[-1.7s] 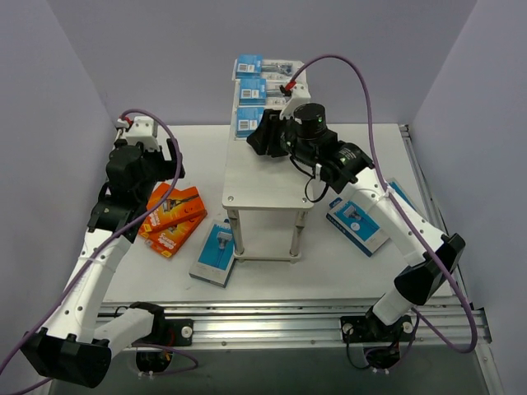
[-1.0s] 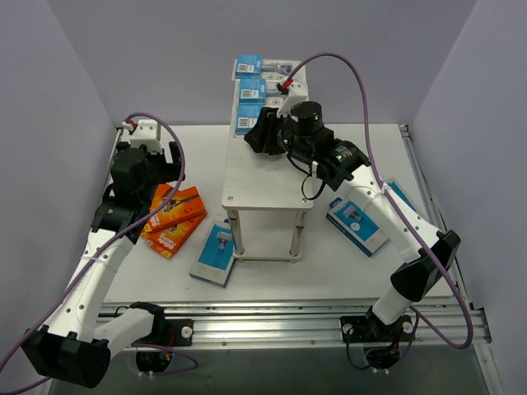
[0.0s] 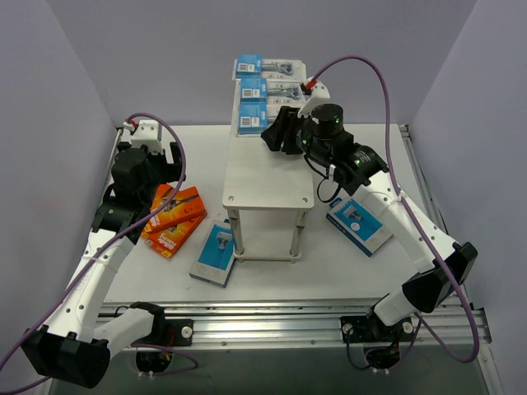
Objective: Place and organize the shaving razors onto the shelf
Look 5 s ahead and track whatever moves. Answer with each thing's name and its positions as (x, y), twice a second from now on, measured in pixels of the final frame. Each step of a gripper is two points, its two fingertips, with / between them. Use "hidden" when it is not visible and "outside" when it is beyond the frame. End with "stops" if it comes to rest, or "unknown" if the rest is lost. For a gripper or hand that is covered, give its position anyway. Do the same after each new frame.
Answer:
robot's left gripper: (148, 157)/(181, 157) (148, 157)/(181, 157) (145, 159)/(177, 159) (138, 160)/(172, 159) (138, 159)/(171, 159) (139, 159)/(172, 159) (143, 161)/(175, 162) (128, 180)/(155, 171) (117, 220)/(138, 201) (134, 225)/(146, 209) (140, 222)/(146, 213)
robot's right gripper: (263, 135)/(275, 135) (263, 135)/(275, 135) (277, 146)/(289, 145) (310, 146)/(324, 148) (357, 152)/(370, 161) (352, 168)/(365, 178) (346, 183)/(358, 193) (339, 191)/(350, 200) (334, 197)/(345, 205) (336, 196)/(347, 203) (337, 196)/(349, 203)

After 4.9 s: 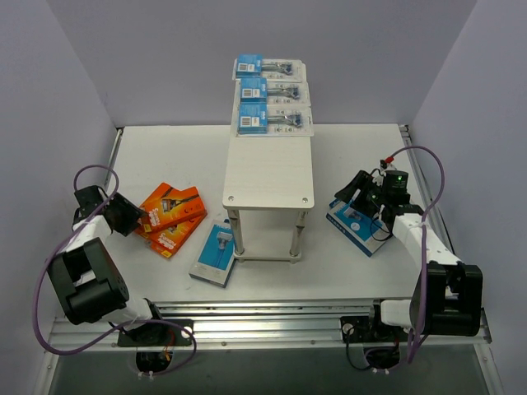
orange Gillette razor box: (173, 209) (174, 207) (174, 205) (152, 183) (130, 156) (143, 128) (165, 111) (188, 122) (217, 134) (248, 161) (262, 168)
robot's left gripper: (139, 224)/(147, 213) (143, 220)/(146, 216) (145, 217)/(146, 216) (143, 204)/(143, 204) (119, 132)/(119, 132) (132, 114)/(132, 114) (140, 106)/(140, 106) (164, 115)/(164, 115) (186, 131)/(186, 131) (214, 151)/(214, 151) (219, 161)/(219, 161)
robot's right gripper: (337, 195)/(349, 203) (338, 196)/(349, 203) (338, 196)/(350, 204) (338, 196)/(350, 203) (337, 194)/(348, 202) (339, 188)/(349, 197) (341, 187)/(352, 195) (344, 188)/(356, 197) (347, 190)/(359, 198) stops

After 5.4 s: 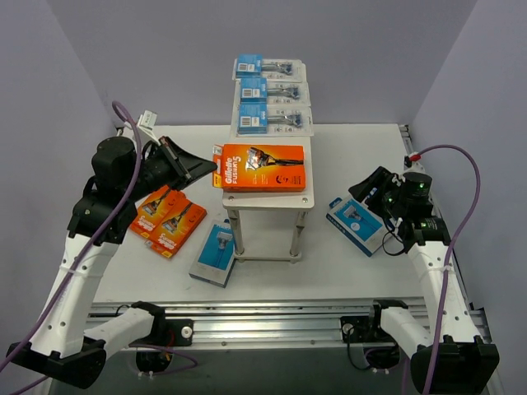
orange Gillette razor box: (261, 168) (260, 165) (263, 161) (266, 158) stops
robot's left gripper: (216, 164)/(216, 164) (216, 163)/(216, 163) (220, 158)/(220, 158) (223, 153)/(223, 153) (225, 151)/(225, 151) (227, 150)/(227, 150) (225, 151)/(229, 149) (218, 153)/(228, 146) (162, 153)/(174, 142) (138, 214)/(145, 201) (145, 245)/(148, 234)
robot's right gripper: (350, 190)/(363, 198) (350, 189)/(363, 197) (350, 183)/(363, 191) (350, 177)/(363, 185) (350, 176)/(363, 184) (350, 176)/(363, 184) (350, 176)/(363, 184) (350, 176)/(363, 184) (350, 176)/(364, 184) (343, 185)/(356, 193) (330, 189)/(342, 195)

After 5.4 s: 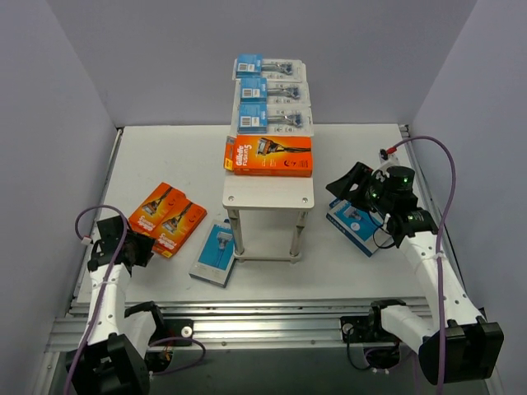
orange Gillette razor box: (176, 227) (176, 227) (178, 226) (179, 225) (177, 224) (169, 216) (158, 191) (145, 160) (157, 141) (170, 155) (181, 200)
orange Gillette razor box: (156, 210) (156, 210) (156, 210) (156, 210) (154, 209) (153, 209) (151, 208) (148, 207) (147, 207) (145, 205) (138, 199)
robot's left gripper: (152, 253)/(156, 242) (152, 258)/(158, 245) (153, 255)/(159, 243) (155, 249)/(157, 245) (151, 245)/(152, 243) (143, 219)/(143, 219) (135, 190)/(135, 190) (122, 145)/(122, 145) (132, 123)/(132, 123) (140, 119)/(140, 119) (144, 135)/(144, 135)
robot's right gripper: (328, 187)/(340, 194) (327, 188)/(339, 194) (326, 189)/(338, 196) (325, 190)/(337, 196) (326, 189)/(338, 196) (326, 188)/(338, 195) (328, 189)/(340, 196) (332, 190)/(345, 196) (336, 192)/(350, 199) (340, 194)/(354, 200) (343, 196)/(357, 202)

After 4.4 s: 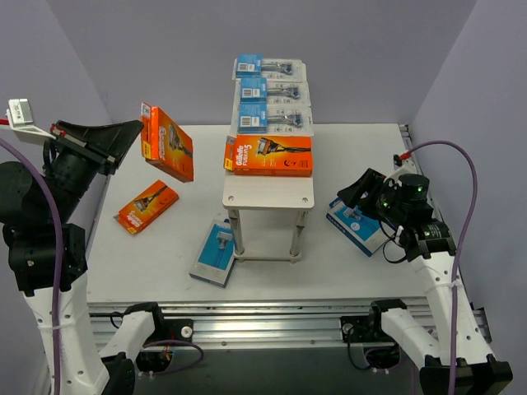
orange Gillette razor box: (167, 143) (178, 189) (184, 217) (184, 219) (184, 219) (184, 219) (184, 219) (184, 219) (190, 216) (197, 209) (194, 197)
orange Gillette razor box: (147, 207) (140, 201) (135, 197) stops
robot's left gripper: (138, 120)/(138, 120) (141, 121)/(141, 121) (157, 168)/(162, 163) (150, 183)/(160, 171) (154, 179)/(167, 174) (160, 192)/(174, 189) (160, 198)/(173, 195) (160, 198)/(173, 195) (164, 202)/(171, 199) (168, 203)/(170, 202) (165, 194)/(165, 194)
robot's right gripper: (339, 194)/(353, 200) (342, 194)/(356, 201) (342, 200)/(356, 206) (333, 205)/(347, 211) (326, 205)/(340, 211) (325, 209)/(339, 214) stops

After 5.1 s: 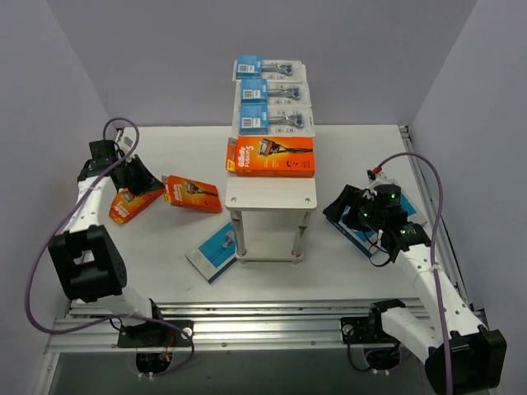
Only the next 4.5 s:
orange Gillette razor box: (192, 193) (159, 215) (169, 227) stops
orange Gillette razor box: (135, 197) (131, 194) (127, 192) (127, 192) (127, 192) (127, 192) (127, 192) (127, 192) (131, 188) (153, 184)
robot's left gripper: (163, 185)/(163, 185) (151, 149)/(151, 149) (153, 166)/(161, 161) (126, 188)/(138, 179) (99, 201)/(113, 194) (91, 204)/(105, 198) (92, 206)/(105, 199) (100, 202)/(113, 195) (108, 197)/(120, 190) (130, 190)/(142, 184)
robot's right gripper: (325, 211)/(340, 216) (326, 211)/(340, 216) (328, 217)/(342, 223) (320, 226)/(334, 232) (315, 223)/(328, 229) (314, 227)/(326, 233) (316, 229)/(327, 235) stops

